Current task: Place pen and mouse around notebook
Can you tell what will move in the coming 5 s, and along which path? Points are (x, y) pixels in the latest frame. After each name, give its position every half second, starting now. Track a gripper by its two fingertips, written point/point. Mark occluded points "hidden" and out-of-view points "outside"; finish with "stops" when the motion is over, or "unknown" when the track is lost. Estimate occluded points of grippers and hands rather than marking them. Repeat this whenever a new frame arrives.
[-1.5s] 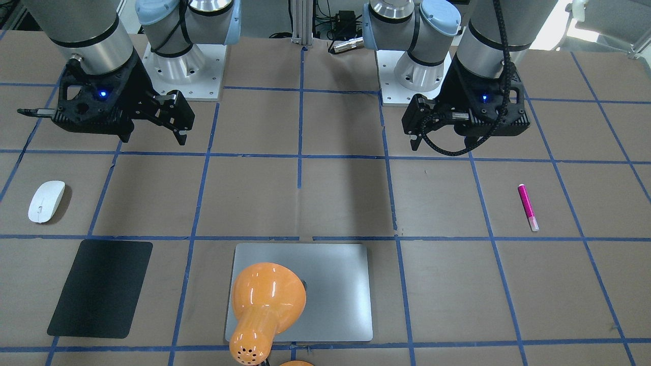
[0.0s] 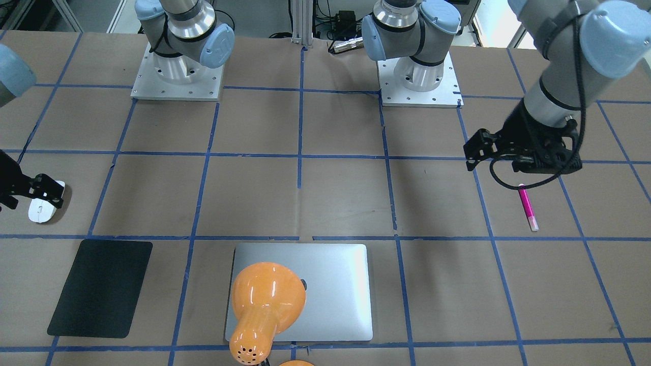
white computer mouse: (47, 201) (47, 201) (41, 204) (35, 206) (28, 209) (60, 249) (84, 275) (93, 277) (102, 279) stops
pink pen: (528, 207) (528, 207) (529, 207) (530, 207) (532, 207) (499, 212) (452, 210) (395, 202) (338, 193) (305, 189) (303, 190)
robot's left gripper: (509, 168)/(467, 167) (555, 188)/(519, 182) (548, 204)/(517, 199) (536, 208)/(517, 206) (530, 207)/(525, 207) (508, 212)/(503, 213) (438, 210)/(434, 214) (355, 191)/(352, 196) (313, 183)/(312, 188) (300, 188)/(299, 194) (299, 186)/(298, 199)
robot's right gripper: (60, 205)/(18, 206) (61, 198)/(24, 200) (72, 194)/(36, 194) (67, 194)/(42, 194) (55, 197)/(30, 197) (75, 235)/(46, 235) (118, 266)/(91, 267) (126, 268)/(98, 268) (121, 264)/(79, 265) (121, 210)/(72, 210) (147, 147)/(95, 143)

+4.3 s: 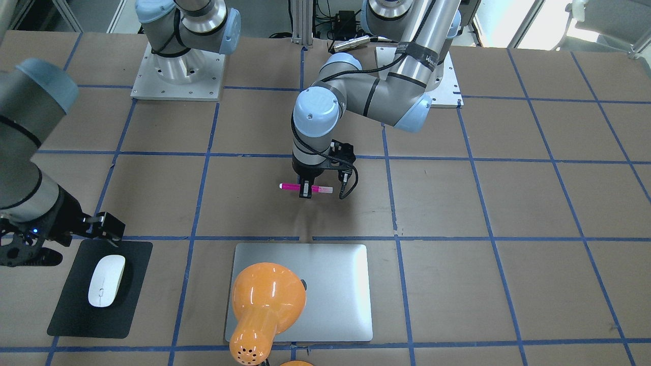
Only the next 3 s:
robot's left gripper: (305, 186)/(304, 192) (299, 189)/(298, 195) (302, 178)/(295, 203) (323, 148)/(298, 175) (390, 106)/(354, 123) (450, 106)/(406, 107) (475, 122)/(427, 124)
robot's right gripper: (119, 241)/(73, 241) (130, 162)/(78, 161) (168, 149)/(116, 147) (182, 149)/(130, 149) (181, 145)/(128, 147) stops

